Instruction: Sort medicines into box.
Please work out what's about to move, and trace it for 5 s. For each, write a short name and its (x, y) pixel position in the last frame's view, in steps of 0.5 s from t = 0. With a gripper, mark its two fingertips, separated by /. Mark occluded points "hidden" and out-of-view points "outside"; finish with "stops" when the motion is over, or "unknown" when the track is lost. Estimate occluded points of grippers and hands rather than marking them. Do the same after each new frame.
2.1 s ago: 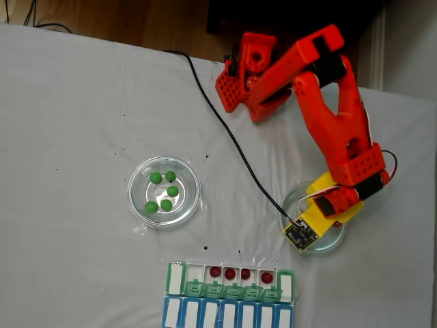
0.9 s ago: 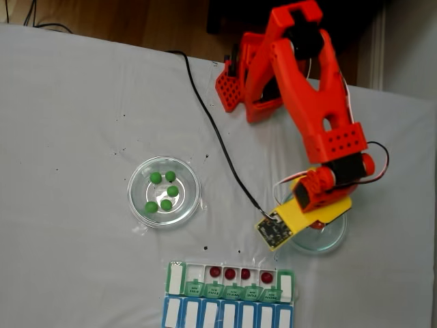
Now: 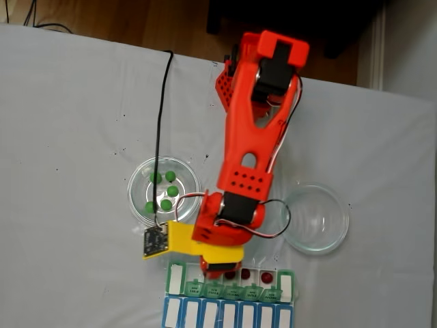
gripper: (209, 277)/(209, 267) (192, 283)/(193, 273) (190, 282)/(192, 271) (193, 283)/(194, 272) (198, 282)/(199, 272) (204, 282)/(204, 272) (205, 282)/(206, 271) (201, 283)/(201, 272) (199, 288)/(199, 273) (200, 297)/(199, 273) (200, 295)/(199, 269)

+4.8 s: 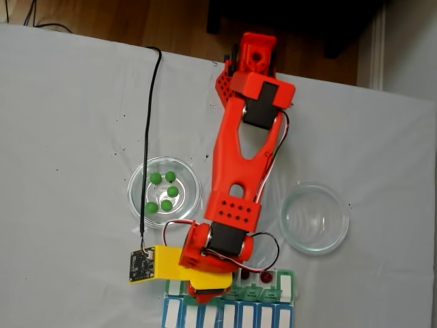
gripper: (201, 302)/(199, 273) (200, 285)/(199, 263) (195, 265)/(195, 250) (180, 241)/(180, 226) (163, 218)/(163, 204) (162, 210)/(162, 196) (164, 208)/(165, 193) (164, 212)/(166, 196) (164, 220)/(166, 201) stops

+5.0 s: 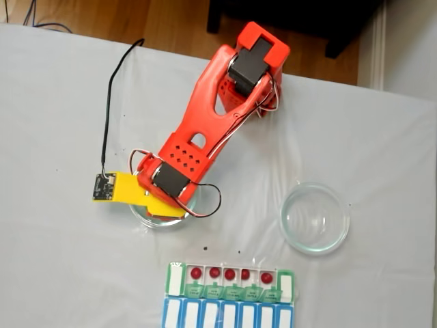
gripper: (165, 217)/(167, 198) (165, 215)/(167, 197) (166, 211)/(167, 198) (167, 208)/(168, 197) (166, 205)/(168, 195) (161, 202)/(163, 191) (210, 232)/(210, 222) (253, 260)/(252, 250) (268, 275)/(266, 264) (269, 284)/(268, 274) (274, 287)/(272, 276)

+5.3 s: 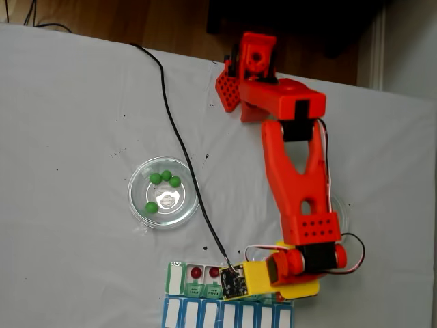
gripper: (280, 289)/(278, 279) (270, 290)/(269, 279) (269, 291)/(267, 277) (269, 295)/(266, 277) (268, 292)/(265, 273) (230, 248)/(230, 231) (193, 215)/(194, 199) (171, 206)/(174, 190) (160, 204)/(163, 188) (155, 209)/(159, 191) (151, 213)/(157, 193)

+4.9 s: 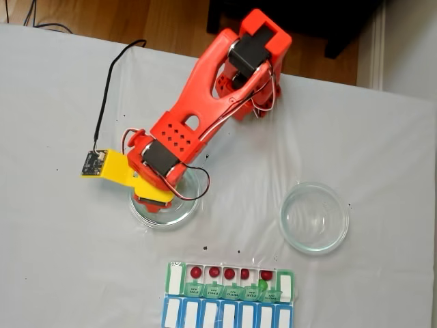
gripper: (152, 213)/(156, 193) (149, 213)/(157, 194) (147, 215)/(156, 197) (147, 215)/(156, 197) (147, 215)/(156, 198) (148, 212)/(155, 198) (148, 206)/(153, 195) (147, 196)/(152, 187) (144, 215)/(148, 205) (212, 250)/(214, 240) (240, 272)/(240, 262)

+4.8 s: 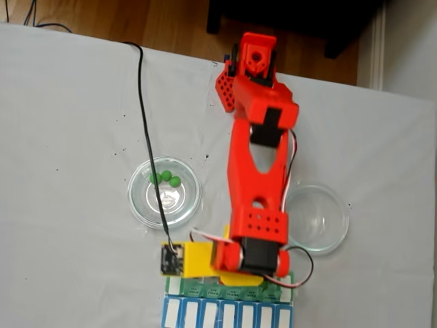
gripper: (235, 267)/(235, 257) (249, 279)/(248, 269) (251, 284)/(251, 274) (251, 294)/(249, 276) (248, 294)/(245, 272) (240, 279)/(239, 261) (212, 246)/(212, 229) (178, 207)/(179, 191) (167, 192)/(168, 176) (170, 192)/(172, 176) (171, 195)/(175, 178)

